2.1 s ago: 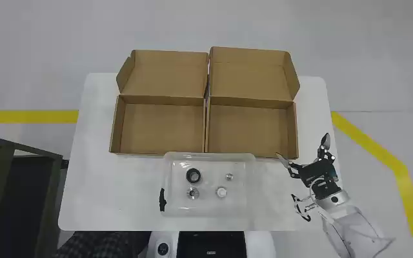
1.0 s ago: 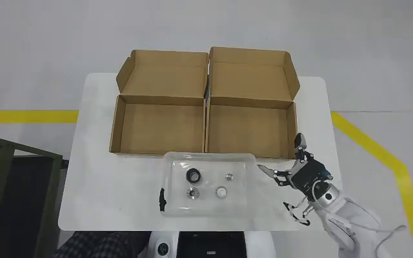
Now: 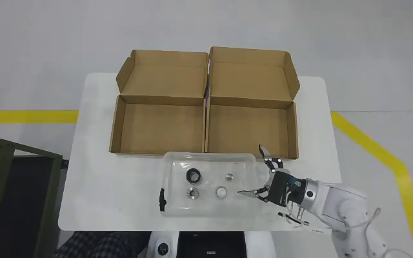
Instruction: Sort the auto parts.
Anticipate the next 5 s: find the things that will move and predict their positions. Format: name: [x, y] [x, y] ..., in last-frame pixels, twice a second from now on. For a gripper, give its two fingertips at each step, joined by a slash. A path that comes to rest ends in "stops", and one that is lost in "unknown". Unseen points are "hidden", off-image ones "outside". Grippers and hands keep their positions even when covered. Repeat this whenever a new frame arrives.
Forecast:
white plastic bottle: [221, 192] [221, 192] [221, 192] [221, 192] [221, 192] [221, 191] [221, 190] [223, 174] [226, 153] [249, 140] [248, 138]
robot's right gripper: [238, 193]/[256, 146] [227, 205]/[235, 156] [223, 214]/[226, 166] [225, 211]/[229, 165] [221, 208]/[223, 169] [216, 203]/[217, 177] [215, 196]/[215, 183] [208, 187]/[209, 173] [214, 158]/[219, 142] [244, 142]/[251, 129] [243, 142]/[249, 129]

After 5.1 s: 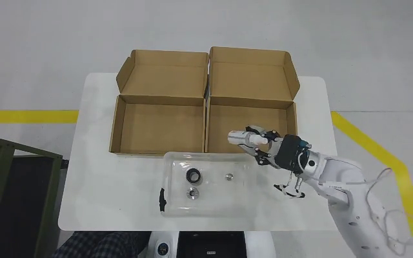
white plastic bottle: [247, 138] [234, 126] [227, 125] stops
robot's right gripper: [239, 142]/[245, 129] [228, 129]/[233, 118] [221, 128]/[225, 118] [222, 126]/[227, 116] [218, 136]/[233, 100] [217, 149]/[230, 105] [219, 183]/[227, 135] [226, 204]/[229, 157] [227, 205]/[229, 161] [226, 197]/[228, 165] [227, 189]/[228, 167]

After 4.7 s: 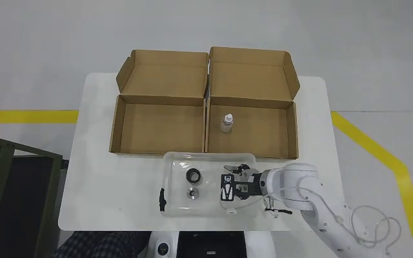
small yellowish bottle with silver cap: hidden hidden hidden [216, 173] [206, 167] [202, 159] [212, 152] [232, 143] [239, 136] [246, 130] hidden
robot's right gripper: [227, 195]/[228, 165] [227, 188]/[227, 168] [226, 179]/[227, 174] [216, 177]/[217, 170] [201, 170]/[202, 163] [204, 162]/[205, 154] [211, 156]/[213, 149] [236, 144]/[238, 138] [245, 135]/[247, 130] [242, 131]/[244, 126] [240, 131]/[242, 126]

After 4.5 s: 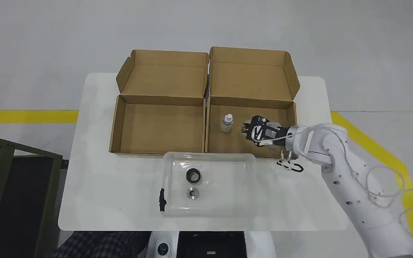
robot's right gripper: [242, 131]/[244, 126] [240, 131]/[242, 126] [237, 136]/[241, 122] [238, 141]/[251, 104] [229, 153]/[243, 108] [206, 185]/[211, 135] [192, 198]/[191, 149] [191, 202]/[188, 158] [192, 197]/[189, 161] [192, 187]/[191, 161] [190, 184]/[190, 162]

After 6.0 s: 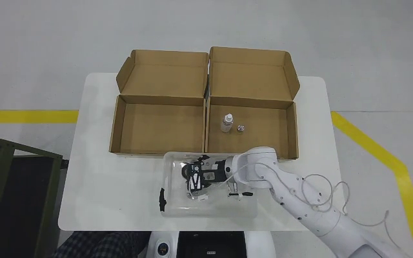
black cylindrical sleeve: [188, 172] [199, 165] [210, 158] [221, 151] [216, 152] [204, 137] [193, 123] [190, 120] stops
robot's right gripper: [186, 181]/[186, 161] [189, 174]/[189, 153] [202, 165]/[205, 142] [214, 162]/[219, 138] [209, 162]/[214, 139] [199, 147]/[202, 126] [188, 131]/[191, 111] [182, 128]/[184, 109] [183, 126]/[185, 108] stops

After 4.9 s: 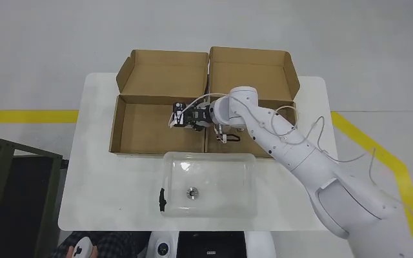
silver metal flange: [193, 193] [193, 193] [193, 193] [193, 193] hidden hidden hidden hidden hidden hidden [192, 165]
robot's right gripper: [185, 126]/[186, 109] [185, 129]/[186, 106] [173, 130]/[173, 105] [175, 156]/[173, 123] [185, 187]/[182, 153] [189, 208]/[184, 175] [193, 208]/[189, 177] [193, 206]/[189, 178] [189, 199]/[187, 187] [187, 195]/[185, 184] [185, 177]/[185, 164]

